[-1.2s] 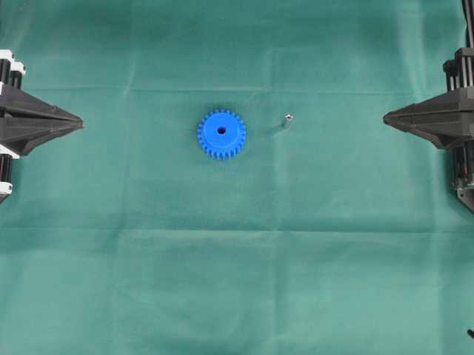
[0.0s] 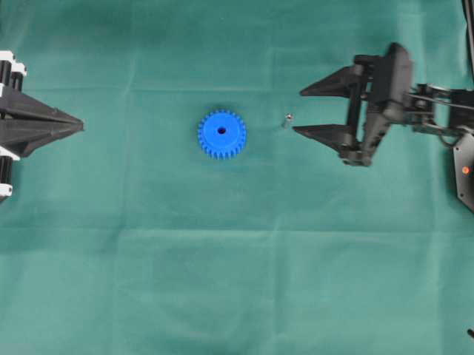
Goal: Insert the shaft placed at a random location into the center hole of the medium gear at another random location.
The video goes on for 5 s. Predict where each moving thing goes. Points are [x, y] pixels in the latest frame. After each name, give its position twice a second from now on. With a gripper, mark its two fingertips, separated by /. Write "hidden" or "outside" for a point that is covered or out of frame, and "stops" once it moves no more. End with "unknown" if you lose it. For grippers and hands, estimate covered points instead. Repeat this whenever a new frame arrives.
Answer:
small metal shaft: [287, 121] [287, 121] [287, 120] [286, 120] [285, 116] [282, 105] [281, 104] [253, 112] hidden hidden hidden
robot's right gripper: [290, 130]/[296, 89] [277, 133]/[285, 96] [277, 129]/[282, 101] [278, 119]/[280, 113] [276, 114]/[277, 108] [273, 100]/[274, 94] [273, 100]/[274, 94] [243, 106]/[245, 100] [210, 116]/[211, 110] [209, 118]/[210, 111] [208, 123]/[209, 117]

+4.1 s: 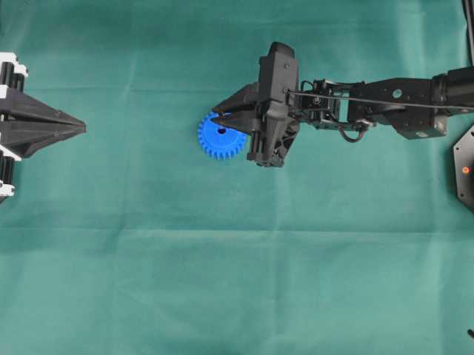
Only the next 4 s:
robot's right gripper: [209, 117]/[210, 111] [208, 119]/[209, 113] [209, 125]/[210, 118] [209, 129]/[210, 123] [208, 129]/[209, 123] [208, 133]/[210, 119] [205, 139]/[210, 103] [207, 128]/[213, 89] [225, 131]/[231, 92]

